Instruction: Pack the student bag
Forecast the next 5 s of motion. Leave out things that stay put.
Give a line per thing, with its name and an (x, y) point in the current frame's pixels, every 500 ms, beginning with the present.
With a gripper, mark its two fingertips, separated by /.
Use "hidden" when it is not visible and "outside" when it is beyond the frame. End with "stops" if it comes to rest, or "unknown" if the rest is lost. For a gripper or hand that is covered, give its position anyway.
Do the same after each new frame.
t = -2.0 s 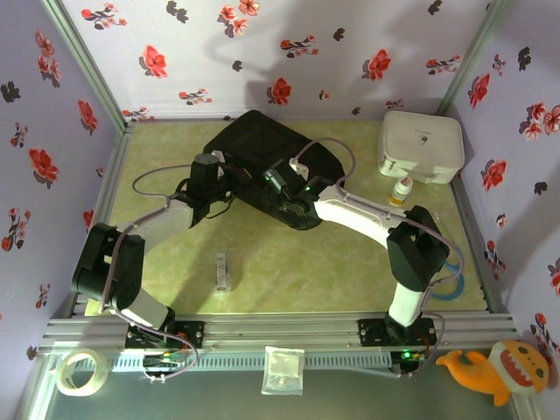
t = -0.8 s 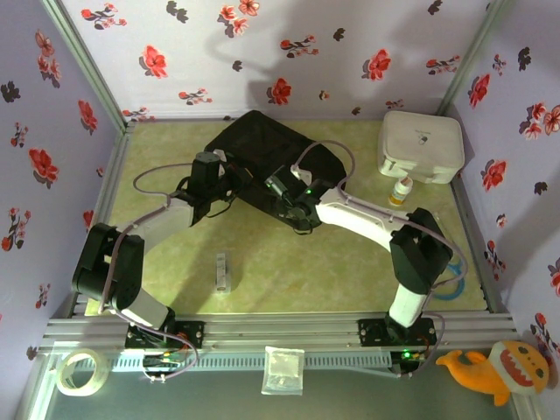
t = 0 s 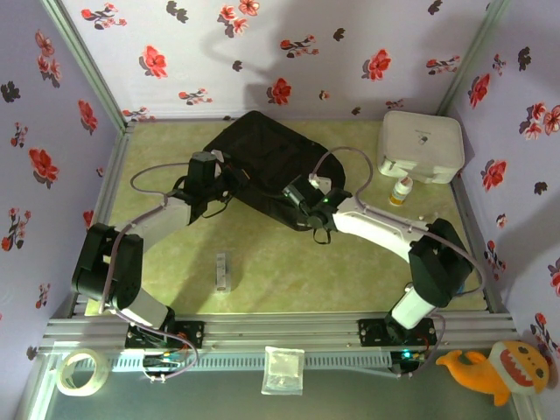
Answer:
black backpack: (274, 170) (274, 170) (267, 167) (260, 165) (253, 162) (246, 160) stops
robot's left gripper: (247, 177)/(247, 177) (246, 178)/(246, 178) (242, 179)/(242, 179) (234, 174)/(234, 174) (202, 186)/(213, 175) (227, 202)/(233, 189) (234, 196)/(234, 196) stops
robot's right gripper: (312, 213)/(314, 214) (304, 215)/(311, 216) (321, 216)/(322, 216) (316, 211)/(316, 211) (269, 209)/(269, 209) (248, 209)/(248, 209) (254, 212)/(254, 212) (274, 209)/(274, 209) (275, 212)/(280, 212) (272, 215)/(278, 214) (286, 209)/(286, 209)

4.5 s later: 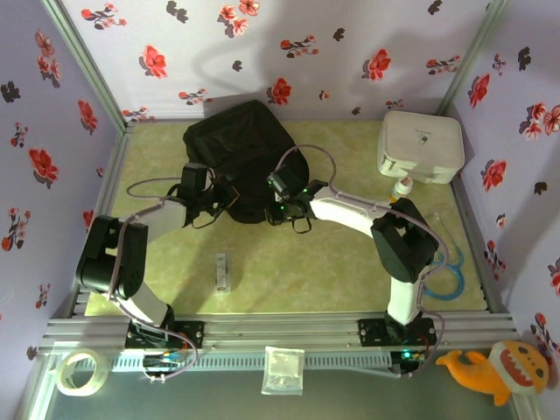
robot's left gripper: (237, 195)/(237, 195) (237, 196)/(237, 196) (238, 196)/(239, 195) (222, 206)/(233, 191) (239, 205)/(242, 201) (241, 203)/(241, 203) (237, 204)/(237, 204) stops
robot's right gripper: (272, 215)/(278, 214) (286, 209)/(286, 209) (293, 204)/(293, 204) (265, 208)/(265, 208) (259, 215)/(259, 215) (294, 210)/(294, 210) (320, 202)/(320, 202) (277, 213)/(290, 210) (269, 217)/(281, 212) (278, 217)/(278, 217) (296, 206)/(296, 206)

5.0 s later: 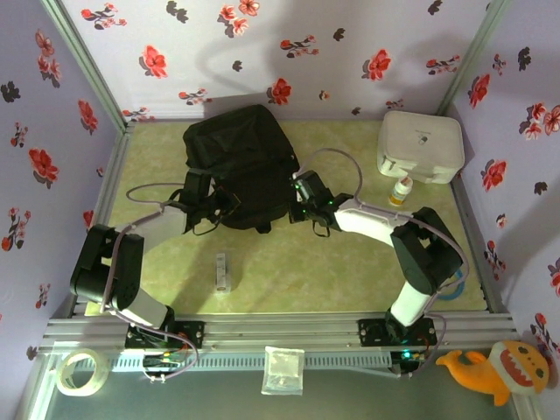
black backpack: (242, 165) (253, 166) (264, 166) (263, 164) (264, 164) (265, 164) (265, 165) (264, 167) (263, 168) stops
robot's left gripper: (236, 202)/(236, 202) (242, 193)/(243, 193) (212, 190)/(226, 179) (206, 203)/(219, 187) (217, 198)/(218, 196) (220, 199)/(221, 198) (221, 204)/(222, 203) (221, 206)/(222, 205) (219, 208)/(220, 207) (218, 210)/(221, 208) (219, 198)/(231, 193)
robot's right gripper: (296, 206)/(296, 206) (296, 208)/(296, 208) (259, 223)/(259, 223) (237, 214)/(237, 214) (245, 216)/(245, 216) (275, 213)/(275, 213) (289, 208)/(289, 208) (298, 202)/(300, 202) (309, 192)/(310, 192) (309, 189)/(312, 189) (306, 186)/(318, 189)

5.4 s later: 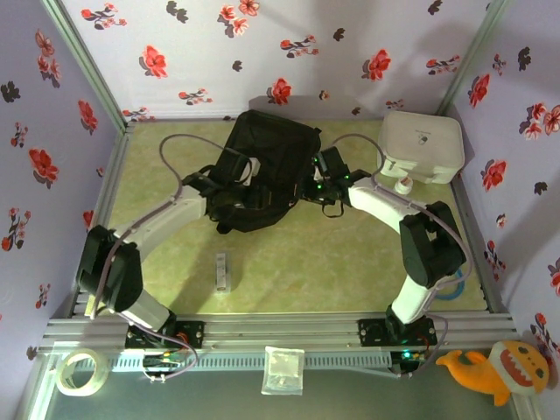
black backpack: (262, 171) (262, 171) (262, 171) (262, 171) (262, 171) (263, 172) (271, 179) (281, 190) (281, 190) (281, 190) (287, 192)
robot's left gripper: (251, 197)/(266, 198) (267, 207)/(281, 210) (271, 211)/(278, 213) (272, 215)/(275, 216) (268, 211)/(278, 214) (244, 189)/(263, 189) (257, 174)/(274, 173) (280, 175)/(293, 173) (291, 180)/(299, 178) (297, 178)/(298, 177) (278, 174)/(278, 174)
robot's right gripper: (300, 192)/(309, 195) (301, 190)/(301, 190) (299, 184)/(299, 184) (306, 176)/(306, 176) (303, 179)/(319, 186) (291, 192)/(299, 197) (314, 213)/(315, 214) (324, 216)/(325, 217) (324, 216)/(326, 217) (324, 216)/(326, 217) (335, 212)/(336, 213)

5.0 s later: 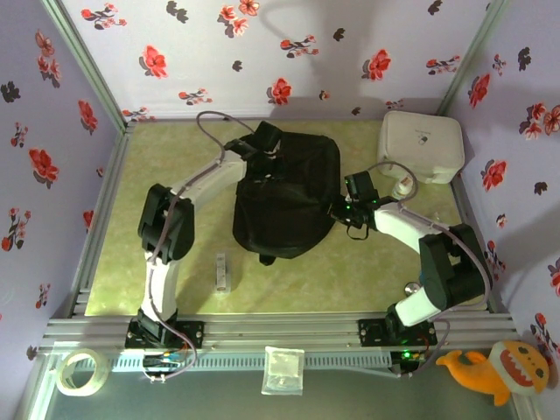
small white box: (222, 272) (222, 272) (222, 272) (222, 272) (222, 272) (224, 255) (227, 239) (254, 205) (270, 195) (284, 191) (298, 186)
robot's left gripper: (278, 175)/(278, 175) (247, 175)/(247, 175) (218, 186)/(238, 182) (205, 259)/(227, 254) (215, 263)/(232, 260) (215, 262)/(228, 258) (217, 226)/(229, 221) (247, 186)/(256, 179) (255, 185)/(263, 177) (235, 175)/(251, 162) (240, 169)/(251, 164)
robot's right gripper: (334, 212)/(336, 213) (345, 206)/(347, 207) (340, 188)/(361, 195) (336, 181)/(360, 192) (329, 184)/(354, 195) (327, 185)/(351, 196) (299, 189)/(323, 196) (270, 201)/(291, 200) (261, 206)/(273, 204) (273, 201)/(277, 200) (298, 195)/(302, 196)

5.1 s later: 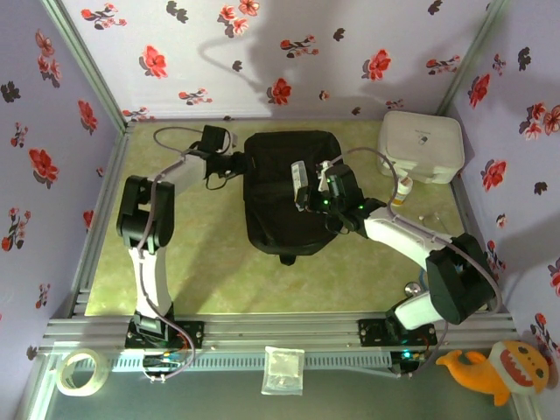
black backpack: (294, 192) (281, 195) (268, 199) (265, 199) stops
small white box: (301, 186) (298, 188) (295, 189) (288, 195) (280, 202) (272, 209) (266, 212) (269, 210) (272, 212) (275, 213) (277, 214)
robot's left gripper: (244, 169)/(252, 166) (237, 179)/(237, 179) (201, 201)/(214, 193) (238, 176)/(251, 177) (242, 175)/(249, 177) (246, 173)/(246, 173) (247, 162)/(247, 162) (241, 169)/(253, 171) (244, 177)/(244, 177) (244, 168)/(244, 168) (250, 170)/(250, 170)
robot's right gripper: (298, 195)/(302, 196) (303, 197)/(307, 198) (295, 198)/(299, 199) (287, 199)/(291, 200) (289, 202)/(292, 203) (278, 211)/(281, 212) (269, 224)/(272, 225) (270, 217)/(273, 219) (273, 219)/(276, 221) stops

